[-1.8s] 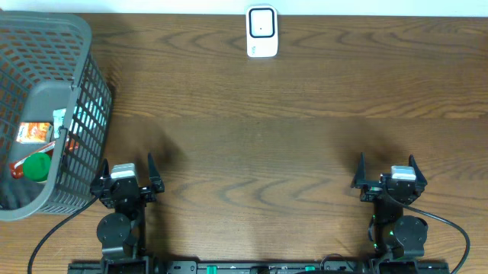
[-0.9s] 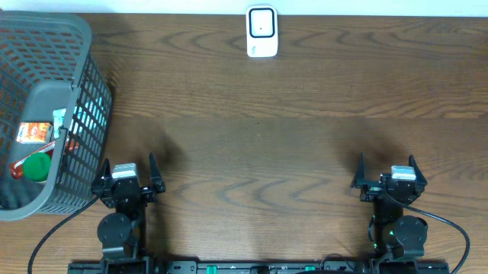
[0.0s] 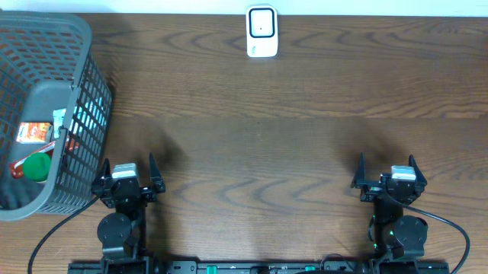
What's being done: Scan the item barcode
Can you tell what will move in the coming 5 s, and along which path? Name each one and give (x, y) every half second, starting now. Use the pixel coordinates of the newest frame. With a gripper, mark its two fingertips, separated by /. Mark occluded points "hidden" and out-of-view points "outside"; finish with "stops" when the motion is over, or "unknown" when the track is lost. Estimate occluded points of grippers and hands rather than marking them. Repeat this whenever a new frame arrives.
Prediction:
robot's left gripper: (108, 160)/(149, 155) (108, 160)/(149, 155) (108, 160)/(149, 155) (108, 160)/(149, 155) (119, 156)/(159, 156) (149, 153)/(185, 163) (147, 141)/(184, 149) (153, 124)/(188, 131) (17, 67)/(71, 44) outside outside/(11, 129)

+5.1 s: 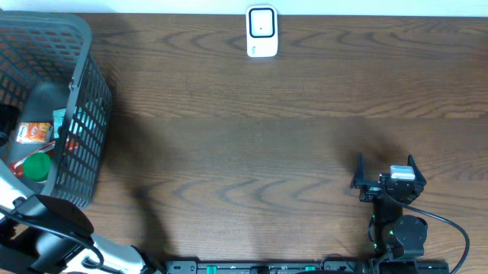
small jar with green lid: (38, 167) (38, 167) (38, 167) (38, 167) hidden (34, 163) (74, 152) (139, 134) (205, 116) (233, 119) (236, 132)
robot's left gripper: outside/(15, 131) (18, 178)/(35, 143) (27, 181)/(44, 147) (40, 186)/(56, 155) (44, 182)/(56, 161) (43, 182)/(55, 161) (10, 145)/(17, 116) (85, 70)/(91, 45) (209, 94)/(228, 77) (221, 124)/(238, 107) (226, 145)/(235, 125)

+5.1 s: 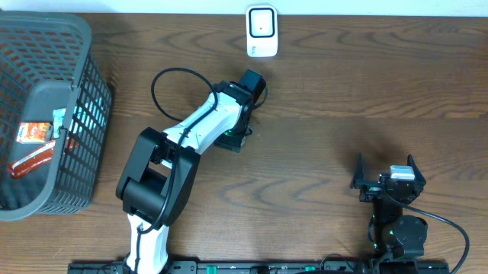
red snack bar: (43, 156) (43, 156) (43, 156) (43, 156) (43, 156) (43, 156) (43, 157) (42, 158) (24, 135) (88, 85) (228, 79)
robot's left gripper: (228, 146)/(235, 126) (231, 153)/(239, 123) (213, 127)/(228, 90) (31, 109)/(53, 60) outside (33, 168)/(31, 130) (51, 173)/(50, 139) (52, 161)/(52, 159) (18, 141)/(18, 139) (66, 58)/(67, 56) (281, 105)/(282, 105)

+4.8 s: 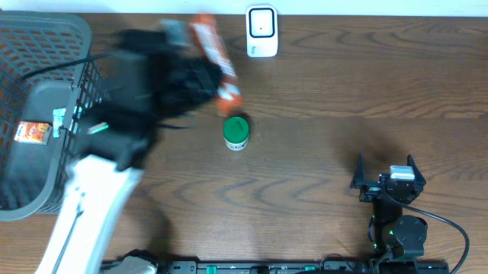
red snack bar: (217, 65) (245, 101) (273, 138) (284, 152) stops
small orange box: (33, 132) (33, 132) (33, 132) (33, 132) (33, 132) (33, 132) (33, 132) hidden hidden hidden (149, 57)
robot's left gripper: (231, 73)/(233, 73) (300, 143)/(301, 144) (282, 146)/(287, 151) (277, 80)/(301, 102) outside/(35, 42) outside/(6, 75) (16, 135)/(28, 104) (38, 150)/(47, 120) (40, 144)/(44, 132) (5, 117)/(7, 100) (157, 71)/(170, 62)

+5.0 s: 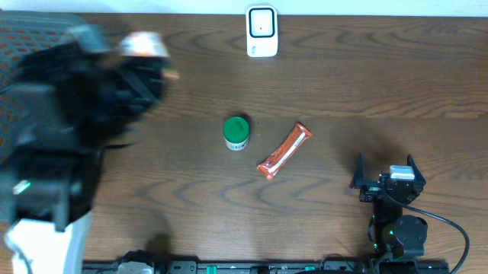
small orange box: (149, 57) (267, 100) (286, 108) (279, 106) hidden hidden hidden (266, 117) stops
robot's left gripper: (157, 71)/(170, 62) (275, 109)/(289, 115) (278, 112)/(289, 122) (270, 105)/(281, 115) (261, 107)/(272, 116) (256, 109)/(274, 127) (260, 103)/(277, 124) (270, 95)/(276, 100) (263, 108)/(269, 113) (263, 108)/(267, 111) (220, 47)/(256, 65)

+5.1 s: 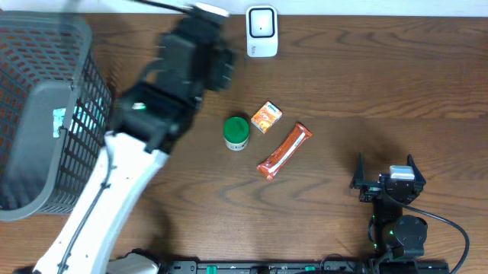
light teal packet: (79, 119) (79, 119) (79, 119) (79, 122) (79, 126) (87, 123) (127, 93) (168, 63) (219, 89) (270, 115) (311, 135)
robot's left gripper: (177, 38)/(219, 49) (6, 102)/(28, 60) (7, 128)/(20, 89) (55, 121)/(64, 87) (72, 129)/(76, 97) (77, 119)/(77, 117) (18, 78)/(17, 74) (181, 64)/(185, 65) (288, 142)/(290, 144) (311, 157)/(313, 156) (307, 125)/(310, 123)

